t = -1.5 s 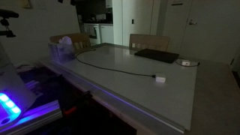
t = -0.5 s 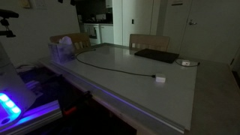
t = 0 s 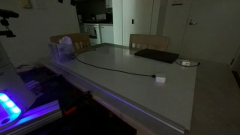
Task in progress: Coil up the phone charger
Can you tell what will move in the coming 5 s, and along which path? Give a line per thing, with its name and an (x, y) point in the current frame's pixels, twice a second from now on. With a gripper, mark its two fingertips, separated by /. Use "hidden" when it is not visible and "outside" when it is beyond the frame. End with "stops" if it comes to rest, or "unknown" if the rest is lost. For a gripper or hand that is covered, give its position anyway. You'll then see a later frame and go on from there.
gripper: (74, 5)/(62, 3) (86, 6)/(74, 3) (107, 10)/(97, 9) (118, 18)/(110, 17) (122, 23)/(116, 22) (126, 23)/(121, 24) (139, 33)/(135, 34) (139, 41)/(135, 39) (155, 43)/(148, 41) (162, 51)/(154, 48) (162, 64)/(155, 59)

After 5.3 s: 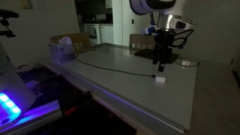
white phone charger with black cable: (122, 69) (122, 69) (122, 69) (122, 69) (122, 69) (122, 69) (122, 69) (122, 70) (119, 69) (116, 67) (115, 66)
gripper: (161, 71)/(155, 65) (161, 73)/(156, 66) (163, 74)/(157, 66) (164, 78)/(157, 70) (163, 78)/(157, 70) (162, 80)/(156, 72) (161, 81)/(156, 74) (158, 83)/(155, 78) (155, 80)/(151, 76) (151, 76)/(146, 73) (152, 75)/(146, 72)

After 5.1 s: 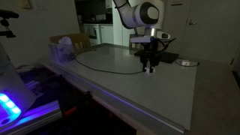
white phone charger with black cable: (115, 66) (109, 64) (108, 64) (106, 63) (104, 62) (102, 61) (101, 61) (100, 61) (99, 60) (98, 59) (96, 59)
gripper: (151, 73)/(145, 71) (143, 67)/(137, 66) (142, 66)/(136, 66) (137, 63)/(130, 63) (135, 62)/(128, 62) (127, 59)/(121, 60) (127, 59)/(121, 60) (125, 58)/(120, 60) (121, 57)/(118, 59) (112, 56)/(110, 58) (110, 56)/(109, 58)

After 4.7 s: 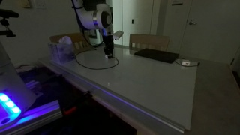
gripper: (111, 56)/(109, 58) (108, 55)/(106, 58) (103, 54)/(101, 57) (103, 51)/(100, 56) (101, 45)/(96, 50) (101, 46)/(95, 51) (100, 45)/(92, 49) (103, 41)/(94, 45) (105, 41)/(96, 44) (102, 40)/(93, 42) (100, 41)/(91, 42)

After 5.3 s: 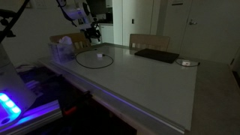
gripper: (99, 41)/(91, 42) (97, 44)/(91, 43) (97, 46)/(91, 45) (96, 46)/(90, 45) (96, 49)/(91, 47) (97, 48)/(92, 47) (98, 49)/(93, 48) (99, 50)/(96, 49) (98, 50)/(98, 50) (101, 48)/(100, 48) (105, 48)/(105, 47)

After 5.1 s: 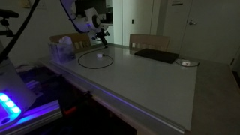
white phone charger with black cable: (96, 58) (97, 58) (99, 58) (100, 58) (100, 59) (102, 59) (103, 59) (103, 59) (102, 60) stops
gripper: (106, 48)/(106, 47) (111, 46)/(111, 46) (116, 45)/(116, 45) (121, 45)/(121, 45) (121, 48)/(121, 47) (126, 50)/(126, 49) (128, 52)/(128, 51) (125, 54)/(126, 53) (122, 60)/(123, 59) (122, 60)/(122, 60) (118, 59)/(118, 59)

